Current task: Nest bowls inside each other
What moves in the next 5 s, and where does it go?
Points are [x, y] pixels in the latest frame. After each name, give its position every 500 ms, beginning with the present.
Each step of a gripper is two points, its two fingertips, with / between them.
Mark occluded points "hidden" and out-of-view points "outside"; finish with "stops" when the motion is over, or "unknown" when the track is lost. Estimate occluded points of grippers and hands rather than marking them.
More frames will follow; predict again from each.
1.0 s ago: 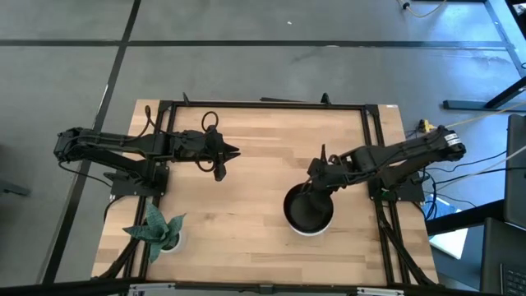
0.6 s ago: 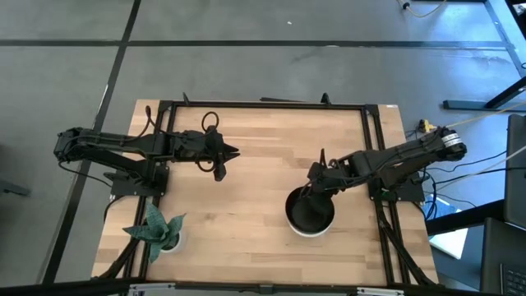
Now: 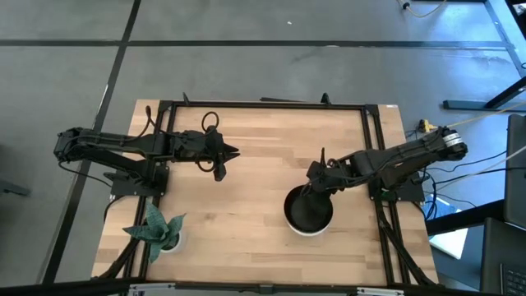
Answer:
robot's left gripper: [239, 150]/[240, 154] [239, 150]/[240, 154] [237, 145]/[238, 148] [218, 139]/[219, 142] [215, 141]/[216, 145] [212, 134]/[213, 137] [215, 142]/[216, 145] stops
robot's right gripper: [312, 193]/[314, 189] [311, 187]/[314, 180] [333, 151]/[337, 144] [332, 158]/[335, 150] [335, 158]/[338, 151] [336, 154]/[339, 148] [338, 150]/[342, 144] stops

